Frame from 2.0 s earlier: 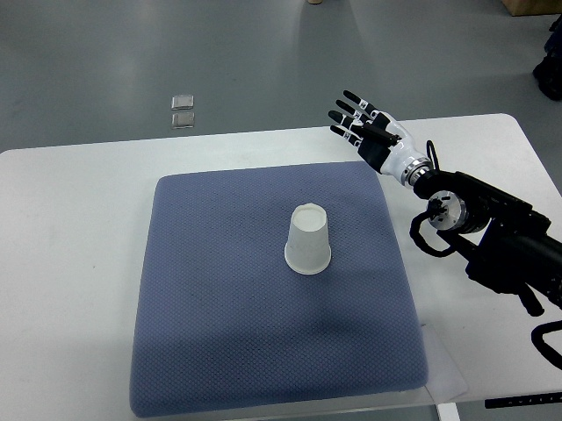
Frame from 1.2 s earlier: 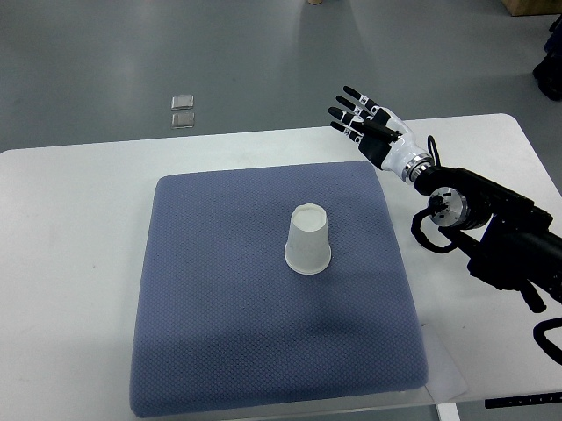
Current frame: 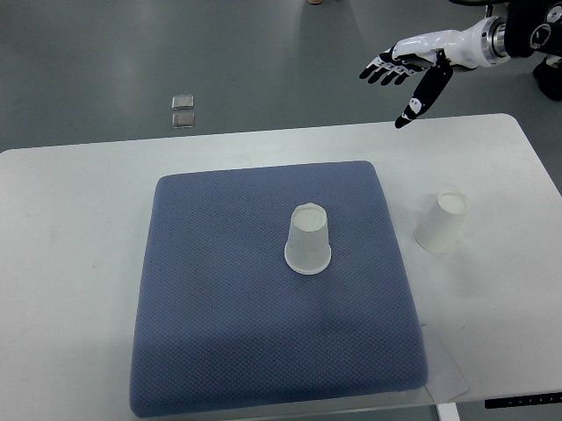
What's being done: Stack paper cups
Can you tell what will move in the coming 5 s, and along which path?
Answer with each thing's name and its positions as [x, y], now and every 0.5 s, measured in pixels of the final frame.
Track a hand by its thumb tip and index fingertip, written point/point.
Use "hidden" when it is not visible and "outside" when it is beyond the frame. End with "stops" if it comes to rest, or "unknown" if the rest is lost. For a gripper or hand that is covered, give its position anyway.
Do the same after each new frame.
white paper cup: [441, 223] [441, 223] [441, 223] [441, 223] [441, 223] [441, 223] [441, 223] [441, 224] [443, 229] [450, 214] [475, 134]
black and white robot hand: [397, 125]/[361, 77] [474, 149]/[418, 119] [497, 150]/[442, 114] [502, 161]/[451, 122] [481, 189]/[441, 149] [460, 216]/[430, 175] [449, 229]/[425, 192] [447, 231]/[427, 201] [445, 229]/[432, 211] [450, 213]/[437, 197] [477, 132]/[460, 114]

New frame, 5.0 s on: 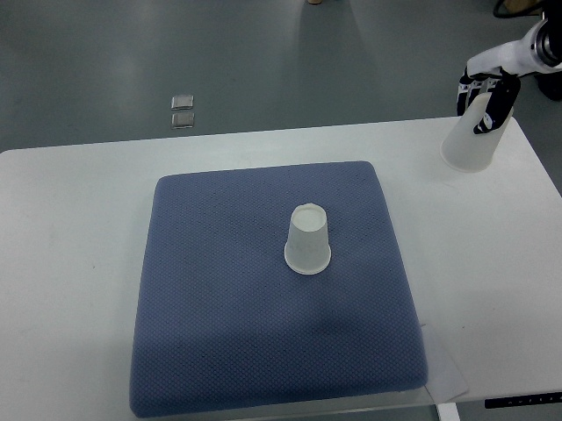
white paper cup: [475, 133] [480, 74] [403, 89] [329, 136] [306, 163] [304, 183] [306, 190] [306, 195] [305, 200] [308, 203] [310, 225]
black and white robot hand: [477, 132]/[460, 114] [486, 70]/[462, 51] [405, 86]/[381, 68] [330, 132]/[307, 116] [305, 159]/[283, 143] [303, 178]/[282, 163] [305, 187]/[285, 172] [305, 193]/[286, 178] [304, 197]/[284, 182] [307, 201]/[288, 186] [313, 208]/[286, 182]

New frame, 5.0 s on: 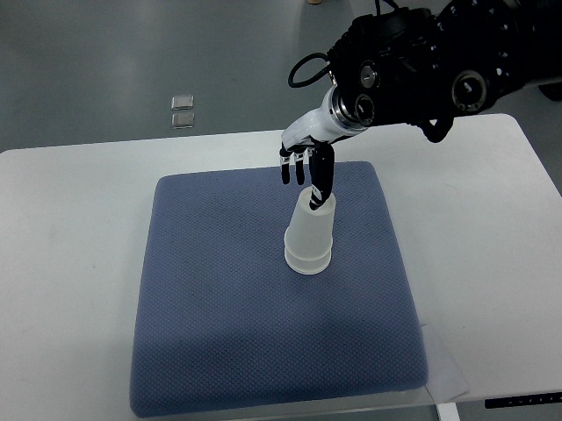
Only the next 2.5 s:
black and white robot hand: [313, 208]/[286, 182] [317, 198]/[289, 172] [299, 100]/[283, 64] [292, 26]/[303, 3] [346, 34]/[361, 18] [386, 92]/[383, 68]

